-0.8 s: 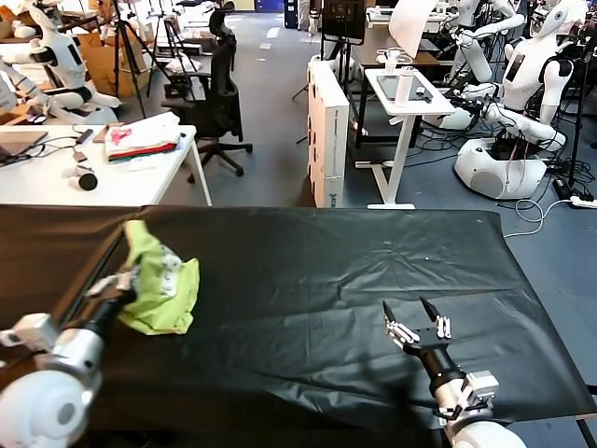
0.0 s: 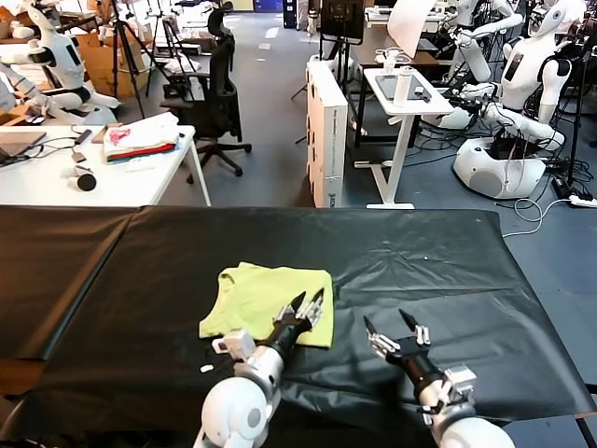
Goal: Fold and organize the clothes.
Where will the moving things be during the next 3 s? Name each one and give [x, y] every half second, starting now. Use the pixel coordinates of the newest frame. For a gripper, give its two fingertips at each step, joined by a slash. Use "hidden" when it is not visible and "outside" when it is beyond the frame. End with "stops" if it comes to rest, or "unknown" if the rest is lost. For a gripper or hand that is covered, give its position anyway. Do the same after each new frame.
lime green shirt: [271, 304] [271, 304] [273, 304] [286, 300] [295, 298] stops
robot's left gripper: [309, 296]/[326, 293] [270, 277]/[303, 276] [240, 282]/[273, 279] [226, 289]/[258, 285] [218, 292]/[252, 288] [168, 296]/[208, 296] [119, 356]/[165, 354]
robot's right gripper: [397, 309]/[361, 315] [354, 300]/[323, 302] [342, 290]/[314, 289] [330, 282]/[328, 282] [351, 280]/[340, 279] [449, 276]/[407, 280] [484, 335]/[436, 338]

